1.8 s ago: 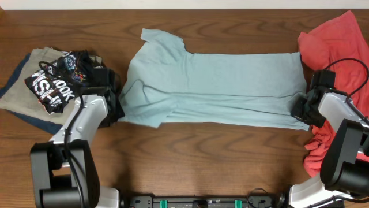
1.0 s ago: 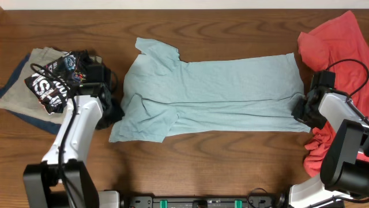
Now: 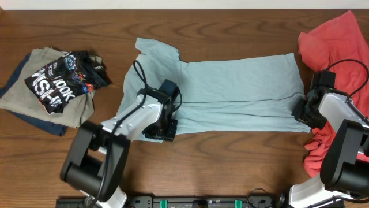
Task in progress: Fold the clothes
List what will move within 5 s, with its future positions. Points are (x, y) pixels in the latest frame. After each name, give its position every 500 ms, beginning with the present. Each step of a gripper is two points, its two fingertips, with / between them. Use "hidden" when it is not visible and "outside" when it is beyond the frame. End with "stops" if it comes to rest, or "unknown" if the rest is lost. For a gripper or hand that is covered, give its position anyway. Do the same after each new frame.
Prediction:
robot's left gripper: (160, 137)/(171, 139) (159, 139)/(160, 139) (150, 96)/(166, 99) (128, 104)/(146, 102) (122, 116)/(139, 112) (125, 125)/(142, 120) stops
robot's right gripper: (302, 119)/(307, 122) (302, 119)/(307, 122) (302, 119)/(308, 122) (299, 118)/(306, 122) (301, 97)/(310, 101) (296, 95)/(304, 98) (263, 95)/(270, 96) (218, 109)/(227, 99) (202, 112)/(207, 102) (197, 114)/(200, 108) (197, 113)/(199, 109)

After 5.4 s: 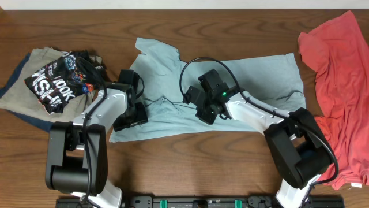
robot's left gripper: (125, 125)/(142, 120) (126, 124)/(143, 119) (126, 124)/(143, 119) (125, 128)/(141, 124) (121, 131)/(138, 126) stops
robot's right gripper: (199, 111)/(199, 111) (203, 105)/(203, 105) (202, 103)/(202, 103) (201, 101)/(201, 101) (201, 102)/(201, 101) (196, 114)/(200, 107) (195, 114)/(198, 108) (194, 115)/(197, 110) (195, 102)/(195, 102) (208, 96)/(214, 91) (256, 103)/(262, 103)

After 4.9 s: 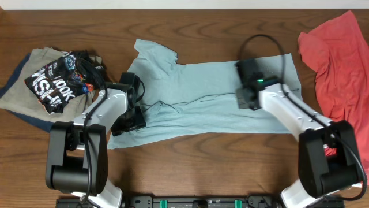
light blue t-shirt: (204, 96) (204, 104) (203, 115) (202, 116) (202, 116) (202, 116) (202, 116) (202, 116) (203, 116) (203, 117) (204, 121)
robot's left gripper: (121, 131)/(137, 126) (121, 136)/(137, 131) (119, 153)/(136, 146) (122, 97)/(144, 90) (121, 76)/(142, 73) (128, 80)/(146, 78) (143, 84)/(148, 83) (139, 82)/(140, 82) (138, 91)/(139, 90) stops
robot's right gripper: (250, 100)/(255, 99) (266, 119)/(271, 120) (268, 134)/(274, 135) (256, 102)/(275, 105) (254, 105)/(273, 107) (254, 105)/(272, 107) (254, 104)/(272, 106) (263, 87)/(280, 89) (273, 64)/(291, 66) (280, 68)/(295, 71) (286, 73)/(286, 73)

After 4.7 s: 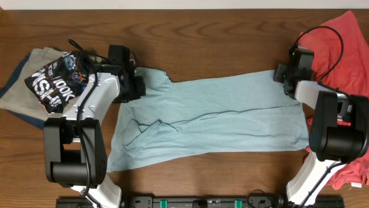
light blue t-shirt: (203, 117) (204, 123) (205, 130) (206, 135) stops
robot's left gripper: (138, 92)/(139, 92) (137, 96)/(138, 96) (132, 115)/(132, 115) (132, 137)/(132, 137) (128, 145)/(137, 142) (125, 127)/(142, 121) (119, 112)/(137, 106) (136, 115)/(138, 115) (136, 108)/(137, 108) (134, 132)/(135, 132) (132, 132)/(133, 132)
robot's right gripper: (283, 69)/(287, 70) (292, 77)/(292, 77) (298, 107)/(298, 107) (305, 117)/(308, 118) (293, 118)/(303, 121) (286, 126)/(299, 130) (286, 127)/(299, 130) (286, 126)/(299, 130) (286, 126)/(299, 130) (286, 128)/(299, 131) (287, 129)/(302, 134)

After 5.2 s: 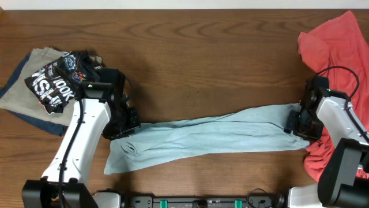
light blue t-shirt: (207, 136) (207, 136) (208, 136) (208, 136) (208, 136) (208, 136) (208, 136) (208, 135) (207, 124) (207, 120) (207, 121)
robot's left gripper: (132, 132)/(133, 132) (132, 132)/(133, 132) (132, 133)/(133, 132) (133, 139)/(133, 139) (128, 140)/(139, 136) (130, 140)/(141, 136) (132, 142)/(143, 138) (133, 138)/(144, 133) (132, 113)/(142, 108) (131, 118)/(142, 113) (124, 127)/(136, 122)
robot's right gripper: (288, 132)/(303, 138) (285, 133)/(296, 137) (300, 133)/(300, 133) (310, 133)/(312, 134) (306, 131)/(313, 134) (300, 126)/(310, 130) (293, 127)/(308, 133) (297, 124)/(298, 125) (295, 114)/(295, 114) (294, 110)/(294, 110) (293, 110)/(293, 110)

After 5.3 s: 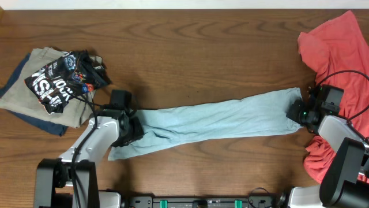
light blue t-shirt: (207, 121) (208, 109) (208, 116) (199, 116) (191, 117) (187, 117) (186, 118) stops
robot's left gripper: (130, 136)/(138, 133) (127, 109)/(134, 106) (126, 130)/(139, 123) (123, 130)/(138, 122) (123, 131)/(138, 123) (124, 135)/(138, 128) stops
robot's right gripper: (293, 111)/(293, 111) (293, 111)/(293, 111) (296, 113)/(296, 113) (279, 103)/(279, 103) (244, 109)/(244, 109) (230, 110)/(230, 110) (215, 111)/(218, 110) (222, 111)/(229, 110) (228, 121)/(239, 120) (216, 119)/(216, 119) (199, 121)/(205, 118)

